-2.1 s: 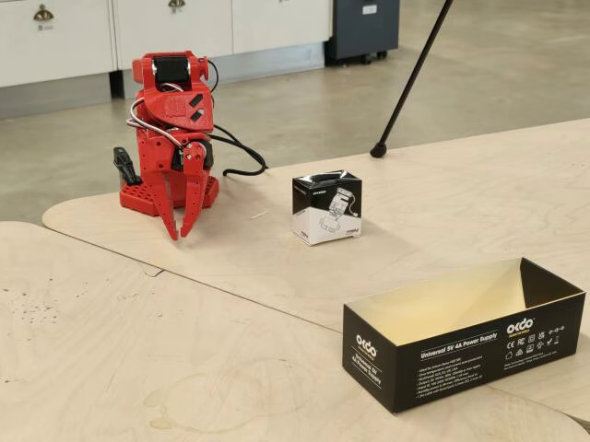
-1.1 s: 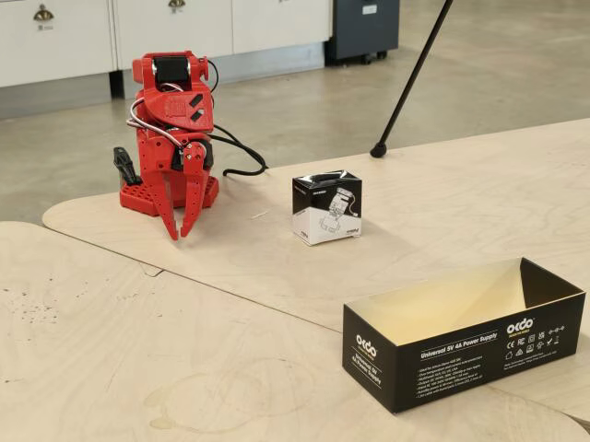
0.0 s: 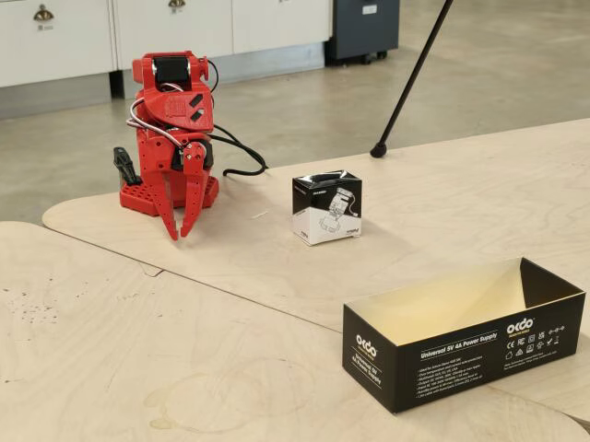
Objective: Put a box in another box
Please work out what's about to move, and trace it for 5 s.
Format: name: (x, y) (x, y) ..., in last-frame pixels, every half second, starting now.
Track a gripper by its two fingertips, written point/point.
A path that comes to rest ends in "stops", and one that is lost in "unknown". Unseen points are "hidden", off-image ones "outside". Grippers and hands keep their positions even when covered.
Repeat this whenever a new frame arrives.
red robot gripper: (175, 239)/(183, 236) (175, 239)/(183, 236) (176, 239)/(184, 236) (195, 202)/(220, 195) (218, 156)/(265, 144) (262, 121)/(308, 113) (260, 139)/(323, 130) (288, 142)/(349, 122) (335, 148)/(366, 119) (348, 166)/(357, 142) (344, 178)/(349, 157)

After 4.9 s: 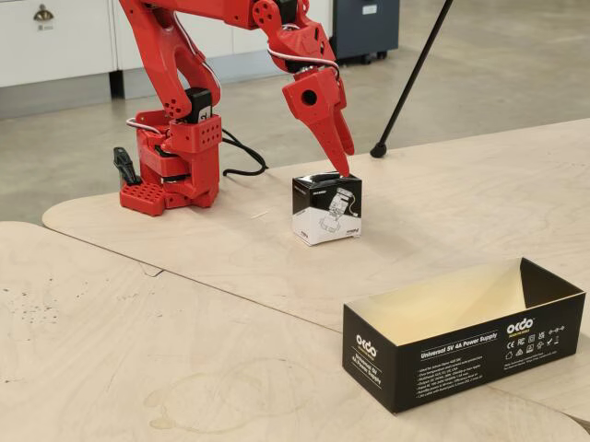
small black and white box: (327, 207) (327, 207) (327, 207) (328, 208) (328, 210) (327, 213) (377, 161) (426, 136) (471, 152) (470, 189) (464, 223)
red robot gripper: (347, 176)/(351, 155) (336, 184)/(339, 165) (335, 198)/(339, 179) (343, 203)/(348, 185) (338, 216)/(340, 194) (339, 216)/(347, 196) (371, 171)/(398, 144) (402, 148)/(447, 121) (431, 158)/(492, 141) (427, 193)/(488, 178) (422, 227)/(482, 214)

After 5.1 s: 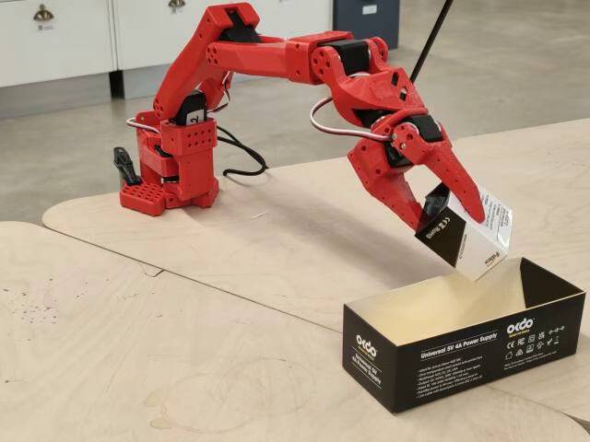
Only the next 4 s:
small black and white box: (464, 229) (475, 264) (485, 291) stops
red robot gripper: (421, 233)/(481, 221) (430, 242)/(490, 210) (427, 234)/(490, 189) (362, 177)/(428, 143) (237, 177)/(284, 169) (222, 199)/(253, 193) (208, 222)/(221, 217) (203, 231)/(212, 227) (204, 235)/(213, 230)

